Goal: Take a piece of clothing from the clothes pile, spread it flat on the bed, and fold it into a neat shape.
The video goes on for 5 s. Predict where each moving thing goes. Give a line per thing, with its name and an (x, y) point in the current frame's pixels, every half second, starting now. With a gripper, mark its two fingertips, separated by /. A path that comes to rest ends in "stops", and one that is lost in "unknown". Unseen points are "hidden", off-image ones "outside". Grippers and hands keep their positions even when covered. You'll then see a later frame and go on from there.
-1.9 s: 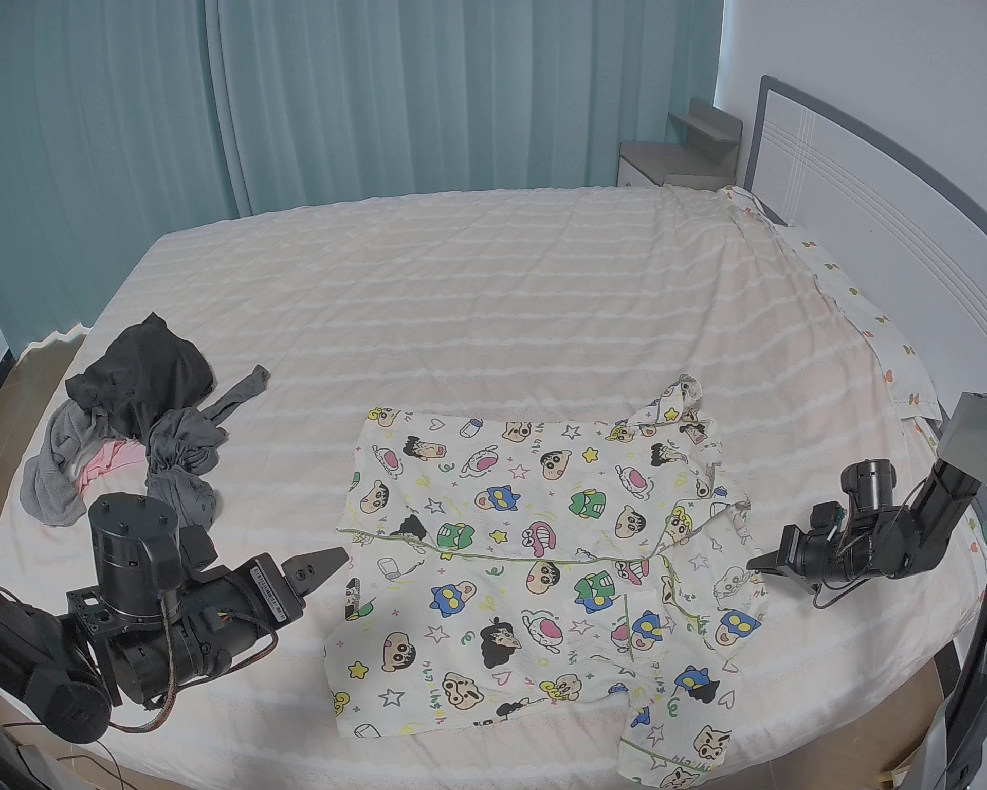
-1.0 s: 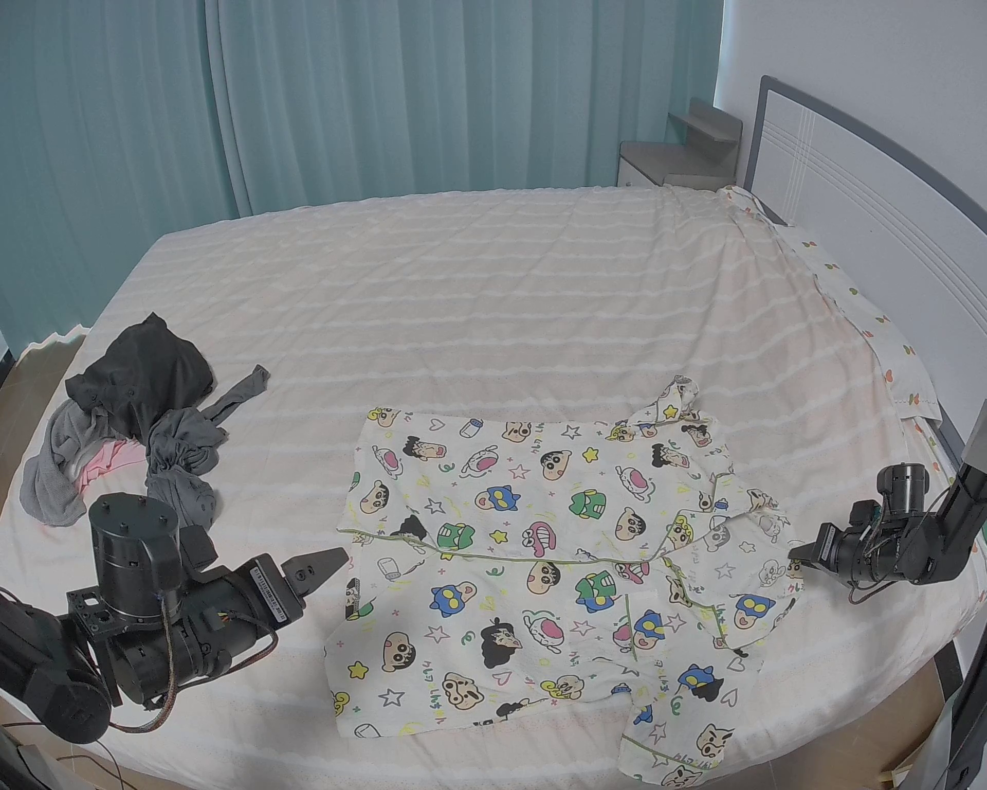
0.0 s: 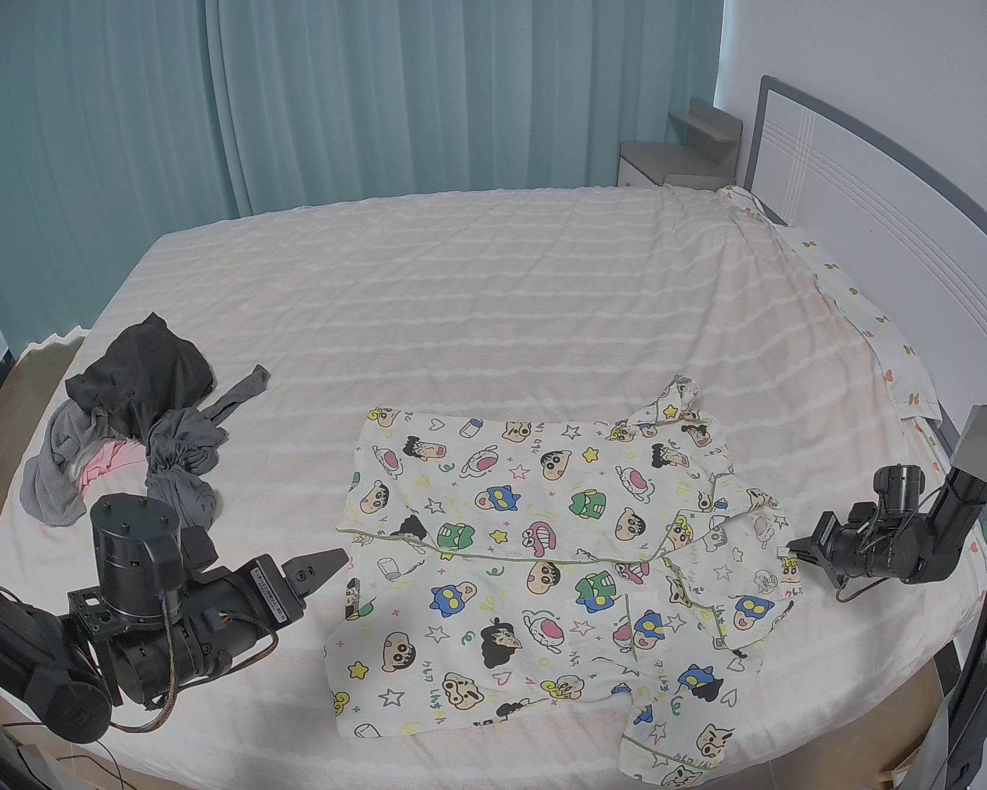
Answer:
white cartoon-print pajama shirt: (557, 568) (561, 566) (579, 567) (592, 569) stops
robot's left gripper: (276, 592)/(337, 555) (276, 592)/(338, 555) (276, 592)/(338, 555) (281, 601)/(344, 566) (320, 607)/(389, 575) (360, 579)/(433, 551) (362, 565)/(432, 545) (378, 559)/(447, 538) (411, 560)/(414, 559) (395, 543)/(399, 543) (380, 525)/(383, 524)
robot's right gripper: (789, 540)/(792, 544) (813, 526)/(814, 527) (838, 521)/(840, 522) (852, 508)/(854, 509) (849, 482)/(874, 525) (870, 457)/(882, 518) (869, 439)/(879, 500) stops

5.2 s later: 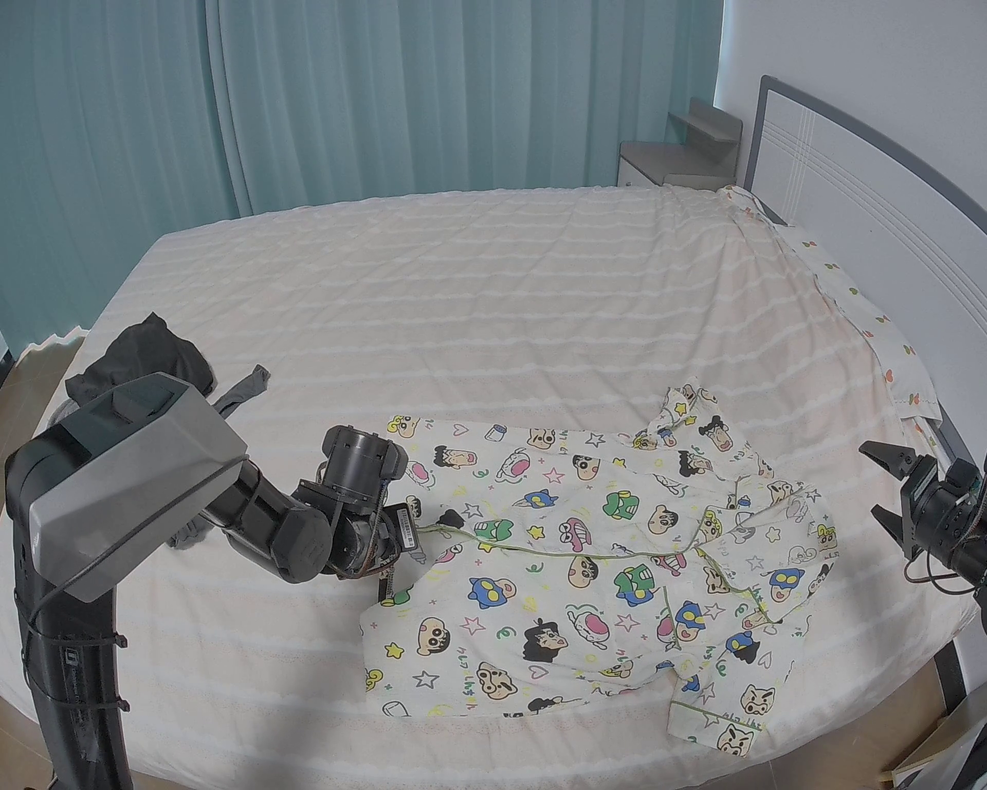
robot's left gripper: (379, 528)/(383, 527) (338, 564)/(410, 549) (349, 622)/(424, 608) (378, 663)/(461, 655) (357, 645)/(431, 614) (340, 645)/(392, 590) (351, 626)/(396, 570) (394, 625)/(442, 568) (443, 646)/(503, 595) (445, 649)/(508, 602) (412, 660)/(475, 613)

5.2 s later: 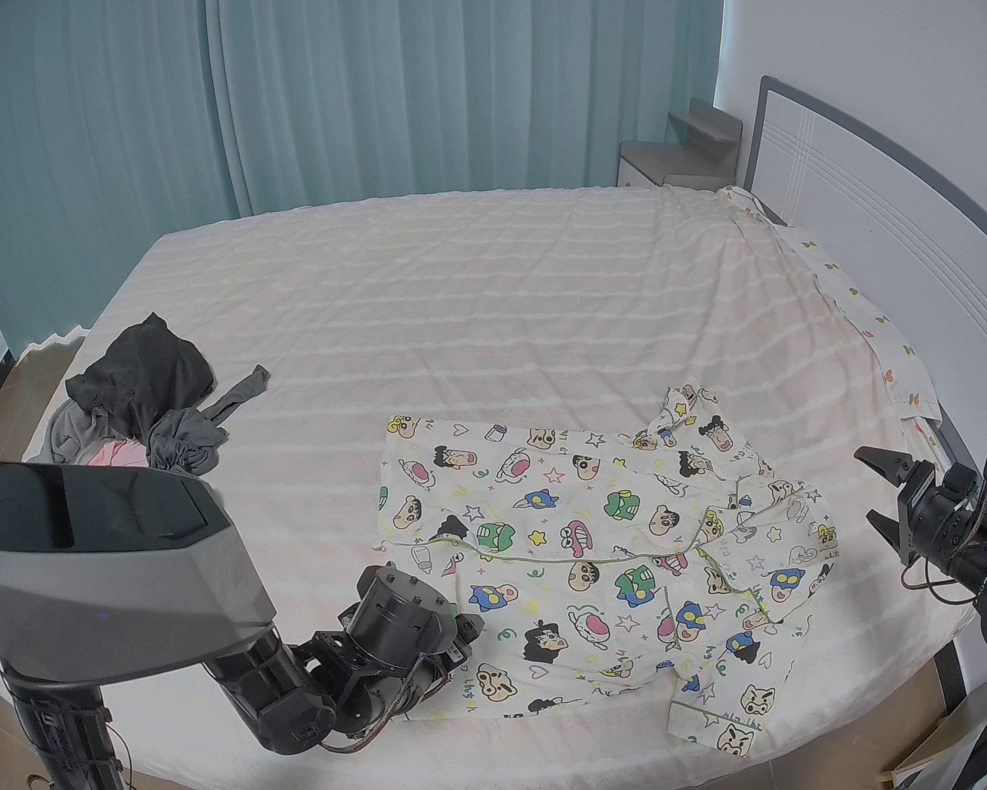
white cartoon-print pajama shirt: (592, 568) (592, 568) (592, 568) (592, 568) (592, 565) (591, 566) (591, 566) (591, 566) (589, 542) (588, 522) (588, 522)
robot's left gripper: (412, 664)/(476, 619) (417, 659)/(479, 614) (441, 635)/(443, 633) (414, 600)/(417, 598) (369, 540)/(372, 538) (336, 546)/(338, 544) (328, 558)/(330, 556) (313, 568)/(316, 565) (328, 599)/(330, 597) (355, 638)/(357, 636) (365, 655)/(366, 653)
robot's right gripper: (861, 446)/(871, 506) (861, 446)/(872, 506) (861, 446)/(872, 506) (862, 445)/(872, 505) (863, 443)/(873, 503) (863, 443)/(873, 503) (858, 456)/(871, 513) (808, 561)/(837, 592) (772, 664)/(811, 672) (745, 664)/(788, 674) (710, 661)/(759, 672)

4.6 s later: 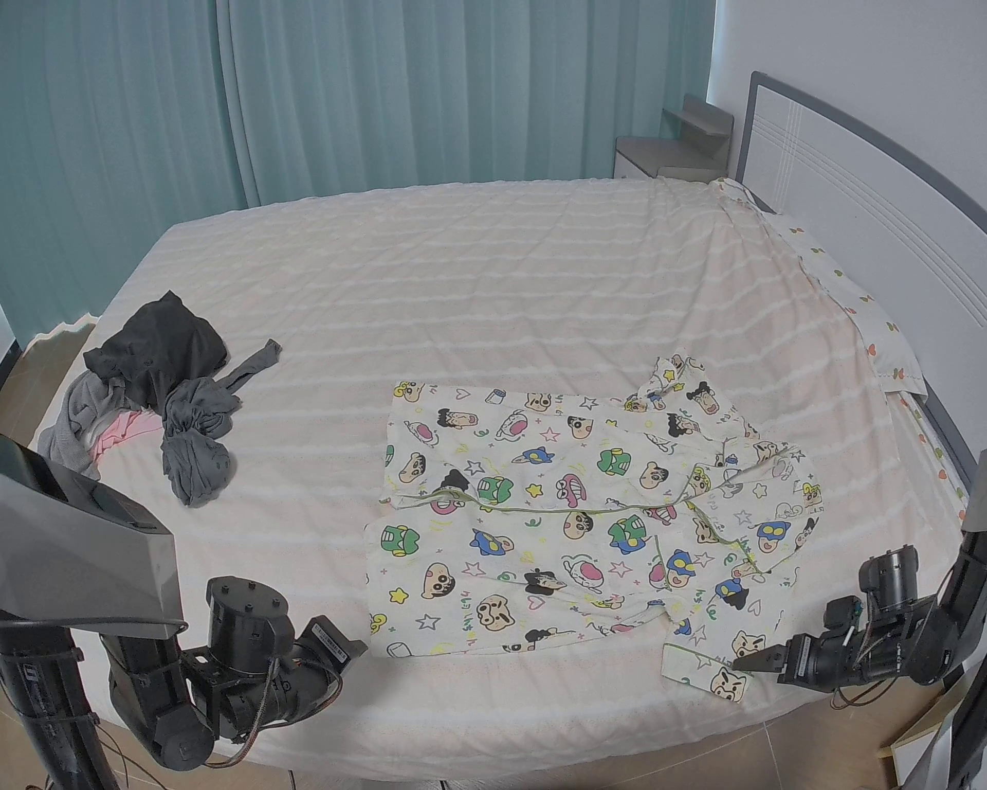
white cartoon-print pajama shirt: (588, 522) (588, 522) (588, 522) (590, 524) (593, 527) (594, 529) (595, 530) (595, 531) (595, 532) (594, 537) (589, 550)
robot's left gripper: (360, 645)/(361, 642) (365, 656)/(367, 653) (364, 657)/(366, 654) (359, 657)/(361, 654) (369, 659)/(371, 657) (377, 662)/(379, 660) (370, 672)/(392, 654) (372, 662)/(424, 624) (396, 646)/(416, 633) (392, 651)/(394, 650) (378, 682)/(381, 680)
robot's right gripper: (736, 658)/(780, 671) (709, 665)/(758, 675) (715, 658)/(732, 662) (748, 674)/(751, 675) (788, 680)/(791, 680) (793, 690)/(795, 690) (793, 691)/(795, 691) (791, 690)/(794, 691) (789, 691)/(791, 691) (787, 704)/(789, 704) (790, 714)/(792, 714)

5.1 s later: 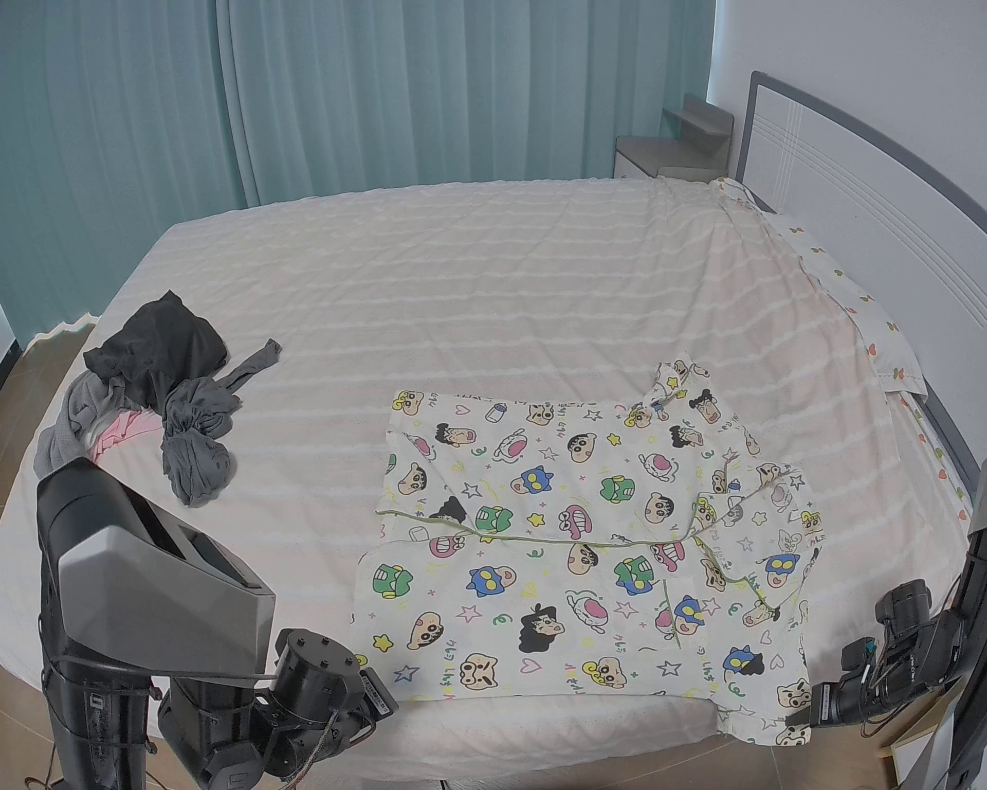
white cartoon-print pajama shirt: (588, 552) (586, 557) (586, 556) (586, 563) (589, 608) (590, 614) (574, 621) (572, 623) (572, 627) (572, 635) (572, 643)
robot's left gripper: (375, 687)/(378, 685) (374, 704)/(377, 702) (343, 696)/(402, 662) (329, 645)/(389, 611) (328, 637)/(387, 601) (333, 641)/(389, 602) (334, 647)/(392, 610) (324, 640)/(379, 600) stops
robot's right gripper: (790, 718)/(793, 718) (791, 718)/(794, 718) (775, 715)/(823, 714) (802, 690)/(850, 687) (809, 676)/(856, 672) (800, 578)/(837, 606) (731, 446)/(766, 504) (661, 378)/(702, 431) (648, 410)/(694, 451) (628, 407)/(674, 447) (602, 339)/(643, 384)

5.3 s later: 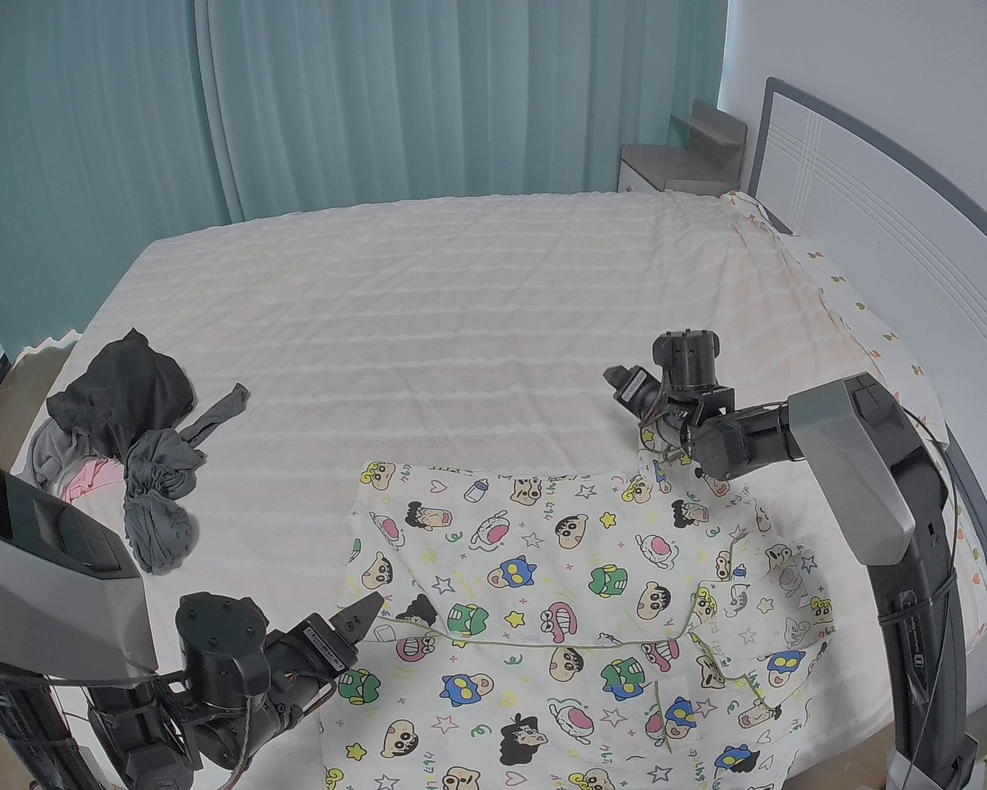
white cartoon-print pajama shirt: (572, 648) (572, 648) (572, 648) (571, 633) (569, 594) (566, 555) (564, 538) stops
robot's left gripper: (320, 637)/(374, 597) (321, 640)/(376, 600) (323, 648)/(378, 609) (323, 648)/(378, 609) (322, 648)/(378, 609) (307, 682)/(365, 642) (314, 722)/(381, 692) (325, 692)/(395, 669) (333, 671)/(405, 655) (350, 669)/(408, 656) (381, 659)/(384, 658)
robot's right gripper: (609, 369)/(656, 409) (622, 408)/(676, 437) (583, 388)/(637, 416) (627, 391)/(680, 425) (713, 459)/(761, 495) (792, 556)/(828, 590) (793, 612)/(832, 641) (794, 629)/(837, 647) (783, 649)/(829, 658) (775, 655)/(821, 662) (761, 672)/(808, 664)

